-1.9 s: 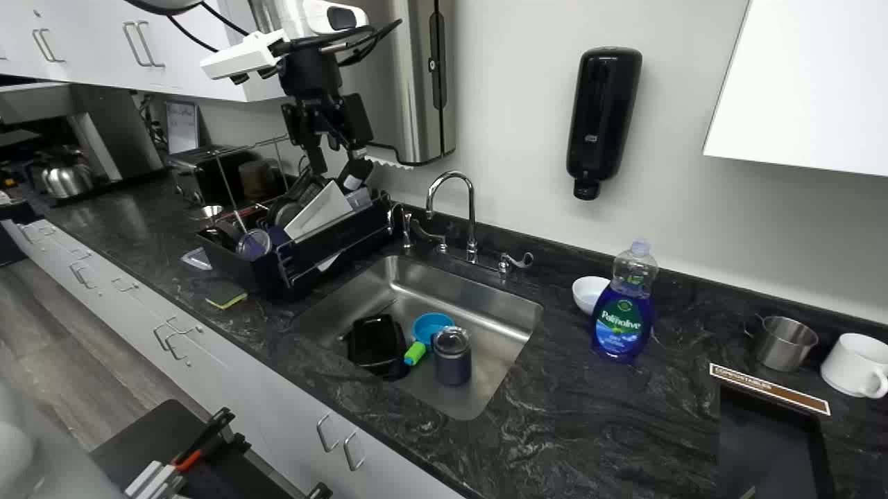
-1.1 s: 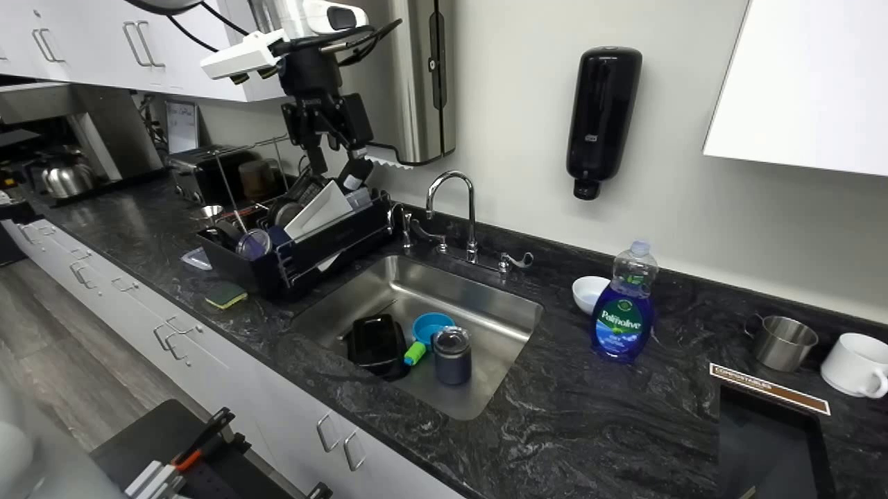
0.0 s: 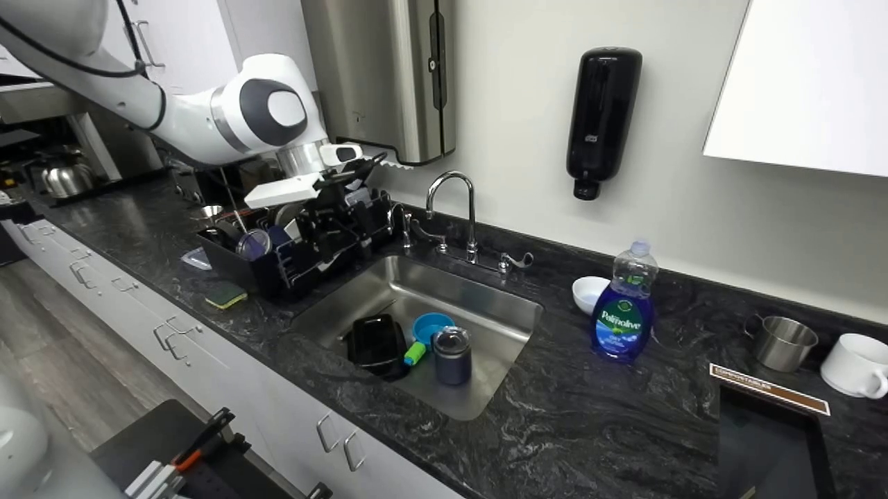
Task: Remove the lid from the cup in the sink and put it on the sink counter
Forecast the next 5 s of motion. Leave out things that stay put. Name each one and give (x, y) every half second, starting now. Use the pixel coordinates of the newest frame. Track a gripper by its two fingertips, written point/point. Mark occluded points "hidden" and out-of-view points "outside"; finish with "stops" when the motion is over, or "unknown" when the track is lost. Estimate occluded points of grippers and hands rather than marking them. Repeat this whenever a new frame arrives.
gripper: (368, 256)/(332, 260) (386, 280)/(352, 290) (395, 289)/(364, 299) (395, 295)/(364, 305) (406, 311)/(376, 325) (423, 323)/(395, 340) (437, 324)/(410, 345) (448, 320)/(423, 341) (451, 323)/(427, 344) (450, 332)/(435, 344) (444, 338)/(442, 340)

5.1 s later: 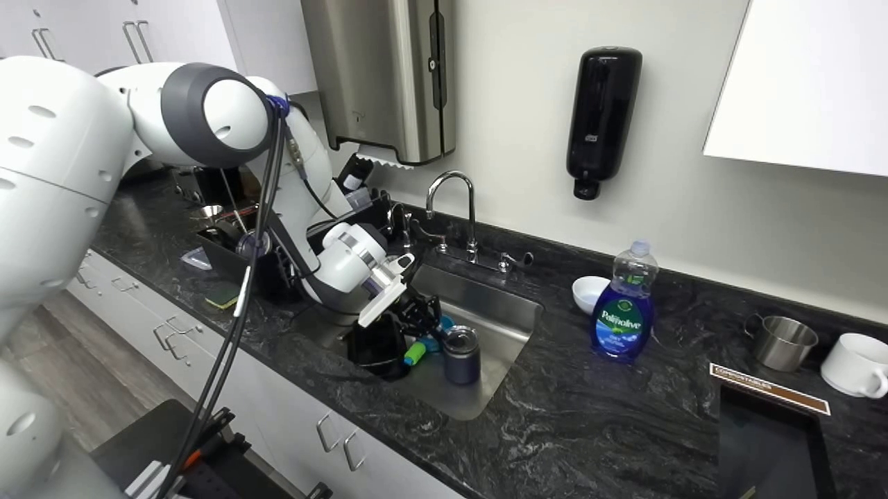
clear plastic lid: (459, 338) (459, 331) (451, 320) (419, 330) (384, 332) (358, 340) (345, 339) (342, 349) (340, 358) (341, 364) (341, 367)
gripper: (444, 338)/(442, 340) (444, 329)/(441, 331) (436, 319)/(434, 321) (404, 324)/(402, 325) (370, 320)/(368, 321) (350, 325)/(349, 324) (339, 324)/(338, 324) (335, 333)/(334, 333) (338, 344)/(338, 344) (340, 350)/(340, 350) (340, 353)/(340, 353)

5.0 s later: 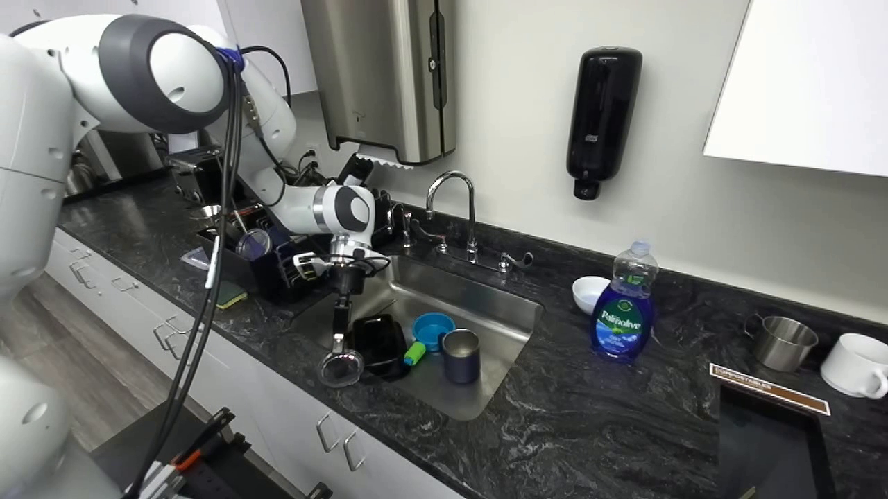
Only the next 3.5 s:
gripper: (340, 353)/(340, 353) (340, 360)/(340, 360) (340, 362)/(340, 362) (341, 359)/(341, 359) (345, 341)/(346, 342) (355, 323)/(350, 326) (383, 305)/(364, 309) (394, 296)/(364, 299)

